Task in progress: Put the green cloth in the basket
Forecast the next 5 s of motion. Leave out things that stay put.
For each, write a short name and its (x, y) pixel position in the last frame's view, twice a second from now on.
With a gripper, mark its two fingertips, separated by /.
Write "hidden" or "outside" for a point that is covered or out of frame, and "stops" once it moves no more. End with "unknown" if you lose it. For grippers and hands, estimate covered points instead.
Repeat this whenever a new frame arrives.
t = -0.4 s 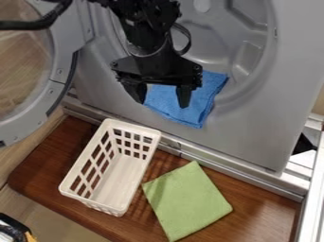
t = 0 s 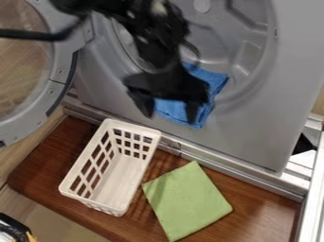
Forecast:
green cloth: (186, 200) (186, 200) (186, 200) (186, 202) (185, 205) (205, 205) (210, 192) (175, 162) (124, 153) (118, 167) (118, 176)
black robot gripper: (149, 117)/(191, 123) (165, 151)/(204, 159) (181, 184)/(217, 194) (190, 198)/(216, 206) (195, 199)/(207, 202) (212, 194)/(223, 198) (212, 174)/(224, 178) (172, 138)/(184, 141) (121, 127)/(132, 130) (115, 145)/(126, 148) (116, 159)/(128, 162)

